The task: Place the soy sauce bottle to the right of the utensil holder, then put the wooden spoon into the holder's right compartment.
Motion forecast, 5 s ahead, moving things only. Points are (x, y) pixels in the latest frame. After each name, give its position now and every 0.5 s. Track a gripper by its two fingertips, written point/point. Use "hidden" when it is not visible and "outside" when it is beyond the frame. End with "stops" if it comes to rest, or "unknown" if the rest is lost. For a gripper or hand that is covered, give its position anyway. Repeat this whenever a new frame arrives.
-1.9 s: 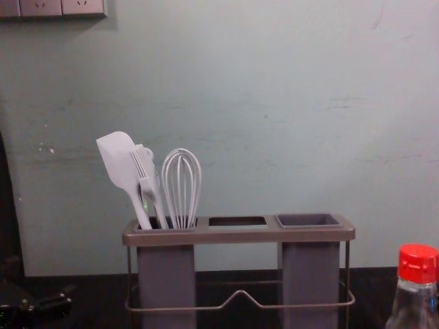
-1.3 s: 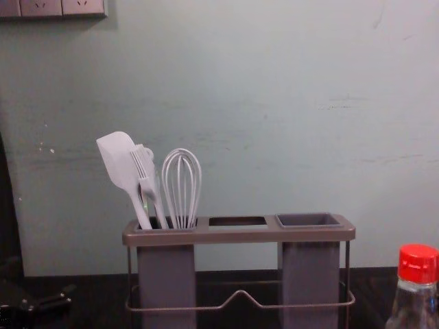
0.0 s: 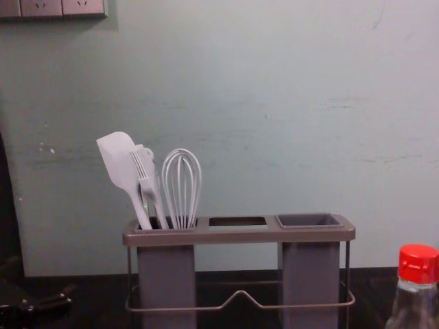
soy sauce bottle with red cap: (416, 295) (416, 295) (416, 295) (416, 295) (416, 295) (416, 295) (417, 293) (425, 282) (421, 274) (399, 274) (386, 274)
right gripper: outside outside outside (398, 286)/(438, 267) (378, 277)/(421, 257) (367, 265)/(405, 247) (378, 252)/(404, 239) (394, 221)/(418, 210) (396, 204)/(419, 196) (380, 201)/(403, 197) (367, 203)/(390, 198)

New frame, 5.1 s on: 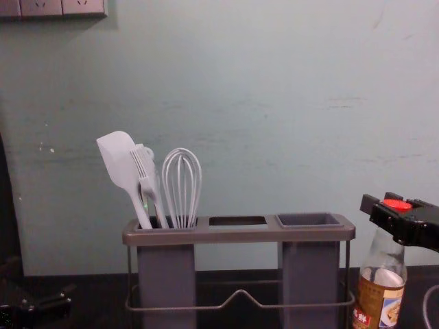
soy sauce bottle with red cap: (383, 273) (372, 276) stops
right gripper: (364, 203)/(388, 199) (355, 196)/(393, 193) (357, 162)/(409, 156) (322, 151)/(375, 137) (263, 276)/(316, 245) (306, 308)/(343, 305) (306, 304)/(343, 302) outside outside outside outside

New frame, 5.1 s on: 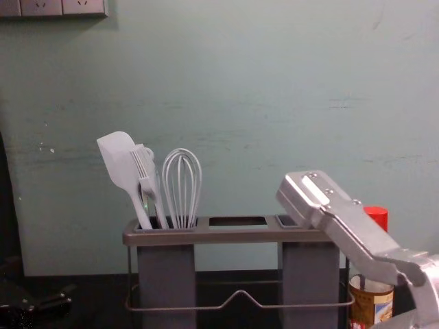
wooden spoon: hidden hidden hidden hidden hidden (276, 328) (311, 271) (341, 233) (369, 200) (396, 168) (372, 126)
right gripper: outside outside outside outside outside outside (258, 228)/(313, 214) (283, 188)/(341, 173) (313, 139)/(377, 122) (344, 89)/(412, 71) (330, 50)/(387, 41)

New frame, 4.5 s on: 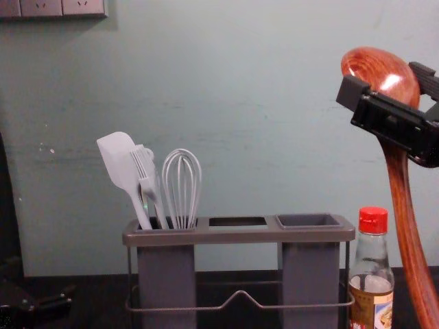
wooden spoon: (396, 168) (372, 126) (344, 101) (313, 99) (294, 108) (290, 119) (294, 144) (301, 158) (310, 179) (319, 200) (328, 221)
right gripper: (344, 89)/(412, 71) (330, 50)/(387, 41) (310, 30)/(360, 26) (283, 41)/(328, 32) (264, 56)/(313, 42) (261, 68)/(313, 54) (265, 94)/(318, 80) (272, 107)/(324, 92) (275, 108)/(329, 94) (278, 108)/(333, 95) (281, 109)/(338, 97)

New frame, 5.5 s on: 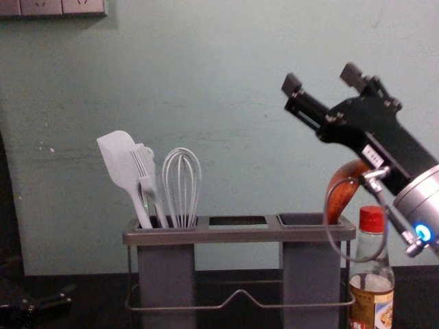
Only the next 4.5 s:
right gripper: (289, 82)/(348, 70) (361, 45)/(427, 27) outside outside outside outside outside outside outside outside

